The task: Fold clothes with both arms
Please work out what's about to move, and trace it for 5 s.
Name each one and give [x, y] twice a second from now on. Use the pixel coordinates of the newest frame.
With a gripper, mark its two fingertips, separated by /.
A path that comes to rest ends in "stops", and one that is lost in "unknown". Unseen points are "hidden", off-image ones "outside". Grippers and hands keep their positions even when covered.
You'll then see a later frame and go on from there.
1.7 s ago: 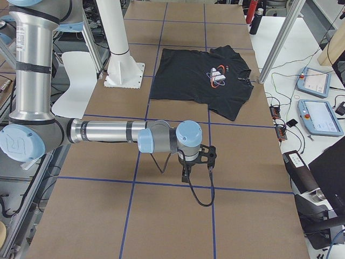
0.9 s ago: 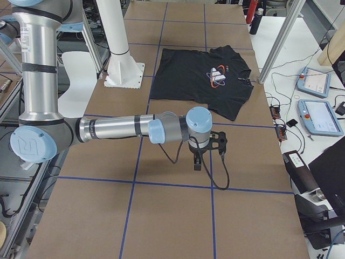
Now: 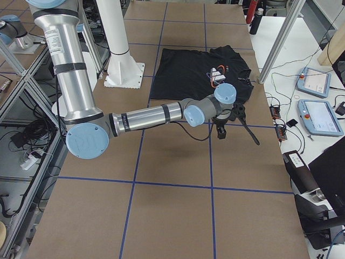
robot's left gripper: outside outside/[214, 4] [219, 5]/[218, 10] stops
robot's right gripper: [215, 121]/[219, 137] [221, 118]/[227, 131] [227, 107]/[234, 118] [231, 109]/[239, 119] [230, 113]/[236, 121] [230, 115]/[235, 123] [231, 117]/[234, 122] [233, 116]/[234, 117] [235, 108]/[235, 109] [227, 87]/[227, 88] [228, 78]/[228, 78]

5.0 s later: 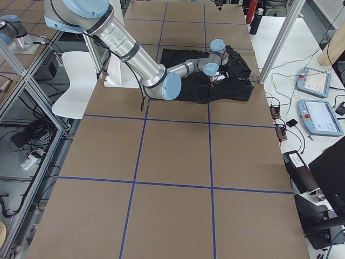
robot's left gripper: [221, 6]/[220, 10] [222, 6]/[220, 10] [226, 17]/[226, 21] [229, 32]/[229, 36] [227, 41]/[228, 45] [226, 44]/[227, 48] [226, 45]/[227, 48] [227, 45]/[227, 48] [227, 45]/[228, 48] [228, 46]/[228, 47] [230, 46]/[230, 46]
robot's right gripper: [228, 78]/[228, 78] [230, 78]/[230, 79] [225, 63]/[226, 70] [217, 54]/[218, 66] [213, 56]/[214, 68] stops

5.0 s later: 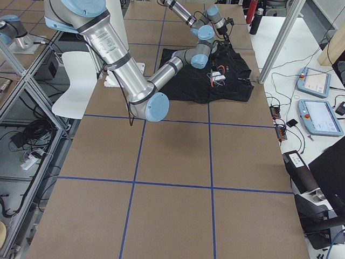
robot's left gripper: [230, 46]/[230, 46] [230, 50]/[230, 50] [233, 60]/[233, 60] [233, 64]/[233, 64] [231, 61]/[234, 63] [222, 52]/[225, 53] [207, 40]/[210, 40] [198, 32]/[200, 32] [197, 31]/[198, 30] [196, 28]/[196, 27] [196, 27]/[196, 26]
robot's right gripper: [215, 58]/[216, 70] [214, 58]/[215, 70] [214, 60]/[215, 72] [214, 61]/[215, 73] [214, 61]/[215, 74] [210, 63]/[210, 75] [195, 71]/[193, 83] [173, 81]/[171, 94] [158, 87]/[156, 99] [152, 88]/[151, 99] [151, 88]/[150, 99]

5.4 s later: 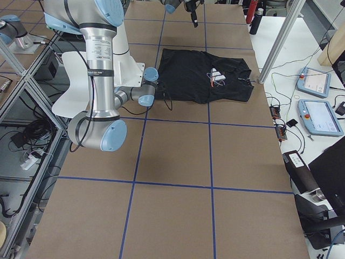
robot's left gripper: [195, 28]/[196, 26] [196, 28]/[196, 26] [196, 28]/[196, 27] [196, 28]/[196, 27] [196, 28]/[196, 26] [196, 27]/[196, 26] [192, 26]/[193, 25] [183, 27]/[183, 26] [174, 37]/[175, 36] [168, 45]/[170, 45] [166, 47]/[168, 48]
robot's right gripper: [150, 89]/[149, 99] [150, 90]/[149, 100] [151, 93]/[150, 97] [151, 94]/[151, 96] [151, 95]/[151, 97] [151, 96]/[151, 96] [151, 91]/[151, 92] [151, 86]/[151, 86] [153, 84]/[153, 84] stops

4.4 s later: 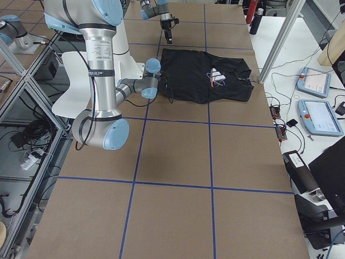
black printed T-shirt: [201, 77] [201, 77] [201, 77] [201, 77] [201, 77] [201, 77] [201, 77] [201, 76] [201, 76] [195, 77] [189, 77]
robot's left gripper: [168, 44]/[170, 44] [166, 47]/[168, 47] [164, 48]/[166, 49] [164, 48]/[165, 50] [163, 49]/[165, 50] [163, 49]/[164, 51] [163, 50]/[164, 51] [163, 51]/[164, 52] [163, 50]/[163, 50] [161, 47]/[161, 47] [153, 46]/[153, 46]
robot's right gripper: [154, 84]/[153, 84] [154, 82]/[154, 83] [155, 82]/[155, 82] [155, 82]/[155, 82] [155, 82]/[155, 82] [155, 82]/[155, 82] [156, 82]/[156, 82] [156, 82]/[156, 82] [155, 82]/[155, 82] [153, 82]/[152, 82] [141, 85]/[141, 86]

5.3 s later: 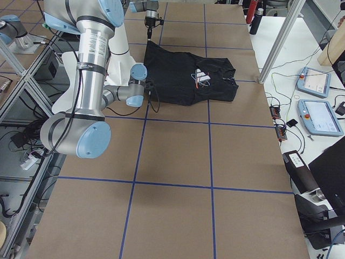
black printed T-shirt: [186, 77] [179, 77] [182, 77] [189, 76] [195, 74] [198, 74] [201, 74] stops
robot's left gripper: [148, 44]/[148, 44] [141, 41]/[141, 41] [156, 38]/[156, 38] [168, 33]/[168, 33] [173, 29]/[173, 29] [186, 29]/[187, 29] [200, 34]/[201, 33] [208, 39]/[208, 39] [212, 43]/[212, 42] stops
robot's right gripper: [134, 87]/[134, 88] [130, 89]/[130, 89] [148, 85]/[147, 85] [172, 79]/[172, 80] [190, 82]/[190, 82] [199, 80]/[199, 81] [206, 81]/[206, 82] [212, 83]/[212, 84] [214, 88]/[214, 88] [218, 90]/[218, 90] [220, 86]/[220, 86]

